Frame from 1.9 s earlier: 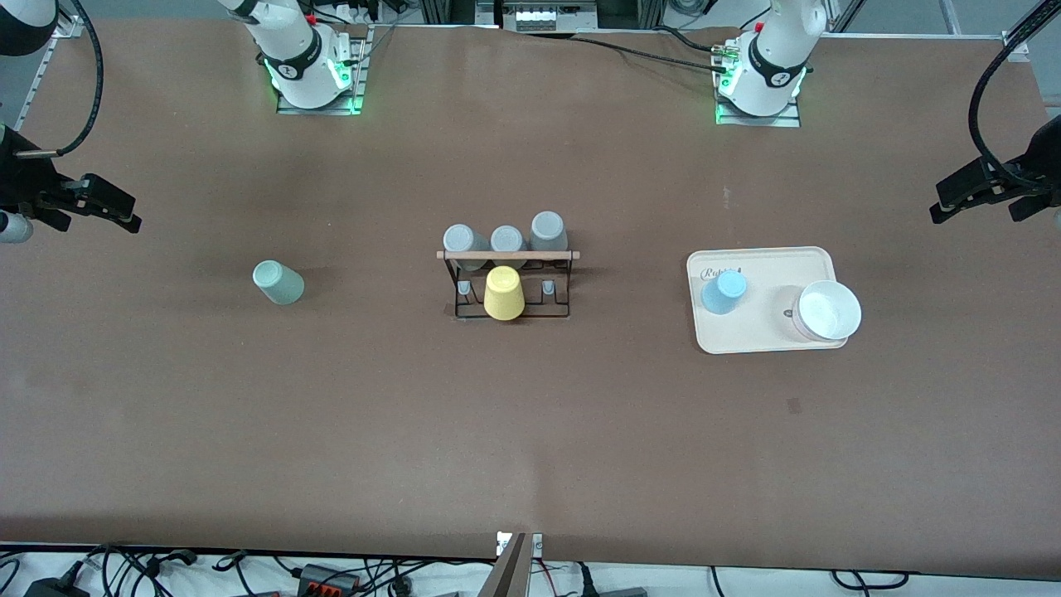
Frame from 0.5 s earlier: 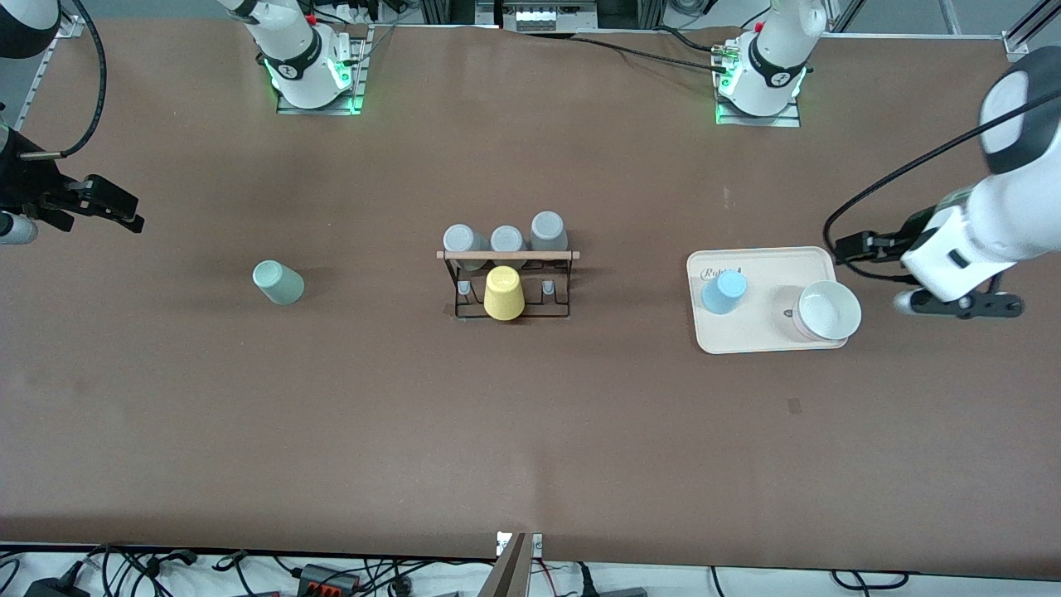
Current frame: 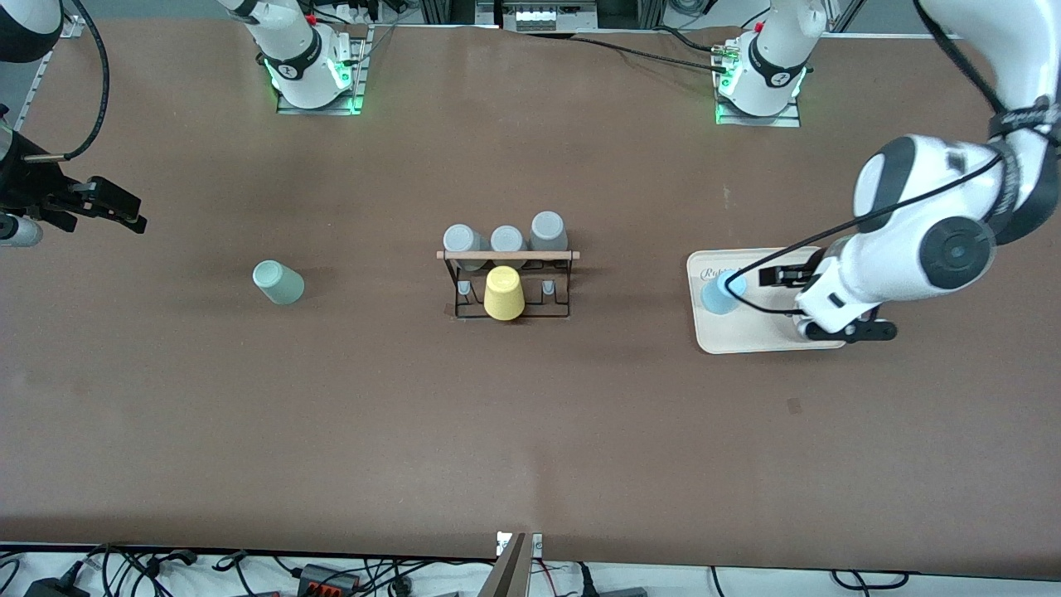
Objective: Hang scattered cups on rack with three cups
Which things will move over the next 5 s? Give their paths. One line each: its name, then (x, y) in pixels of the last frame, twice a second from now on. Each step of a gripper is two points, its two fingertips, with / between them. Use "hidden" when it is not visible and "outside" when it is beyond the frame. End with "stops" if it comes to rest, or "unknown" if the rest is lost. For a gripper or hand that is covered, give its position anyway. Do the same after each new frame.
light blue cup: (723, 292) (723, 292) (723, 292) (724, 293) (726, 293) (728, 304) (650, 297) (585, 293) (555, 291) (547, 290) (545, 290)
robot's left gripper: (767, 281)/(820, 280) (722, 294)/(768, 288) (712, 292)/(755, 286) (712, 290)/(748, 286) (721, 289)/(750, 285) (728, 302)/(760, 293) (638, 289)/(669, 275) (571, 289)/(600, 273) (542, 285)/(570, 269) (540, 294)/(567, 278) (534, 293)/(561, 277)

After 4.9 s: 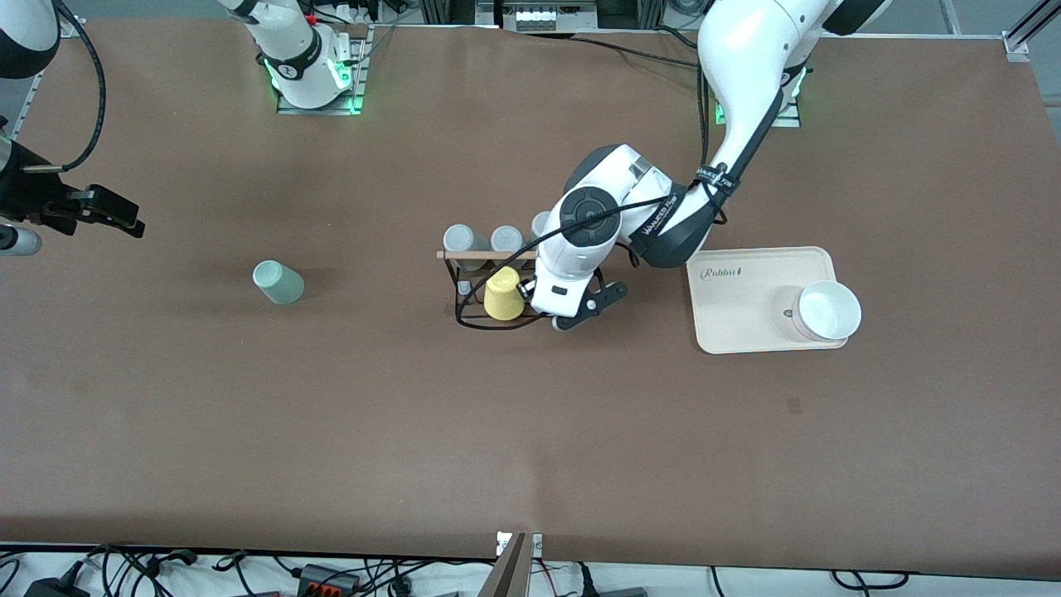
mint green cup: (279, 282) (279, 282) (279, 282) (279, 282) (279, 282) (279, 282) (279, 282) (279, 282) (277, 286) (289, 298) (361, 298)
robot's left gripper: (535, 293)/(562, 277) (531, 296)/(565, 276) (562, 322)/(597, 299) (696, 327)/(742, 297) (821, 310)/(879, 289) (914, 261)/(984, 259) (951, 240)/(1026, 241) (948, 224)/(1024, 225) (936, 193)/(1012, 192) (943, 194)/(1017, 193) (947, 196)/(1019, 196)
robot's right gripper: (76, 229)/(139, 232) (76, 230)/(139, 232) (85, 236)/(147, 238) (126, 255)/(182, 256) (175, 278)/(227, 277) (225, 283)/(270, 281) (244, 282)/(288, 280) (250, 278)/(293, 277) (258, 279)/(287, 278) (248, 290)/(282, 287) (339, 286)/(376, 287)

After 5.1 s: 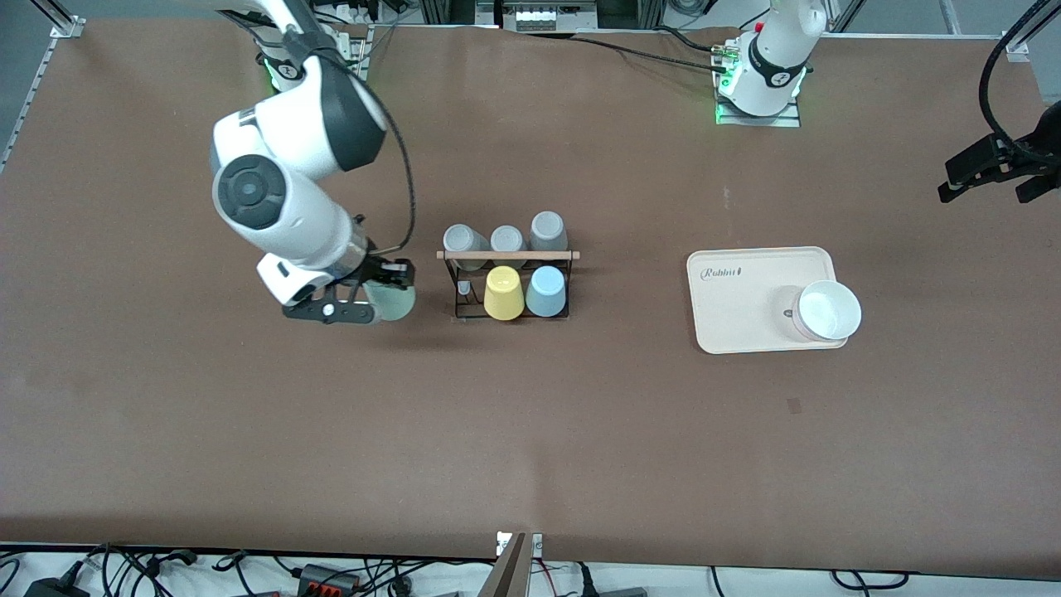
mint green cup: (386, 297) (414, 294) (441, 291) (464, 289) (464, 293) stops
robot's right gripper: (364, 282)/(401, 284) (427, 274)/(462, 281) (434, 269)/(469, 277) (444, 271)/(477, 279) (444, 275)/(476, 283) (431, 280)/(478, 296) (325, 309)/(377, 325) (168, 315)/(225, 324) (44, 297)/(112, 298) (53, 281)/(120, 282) (76, 235)/(140, 236)

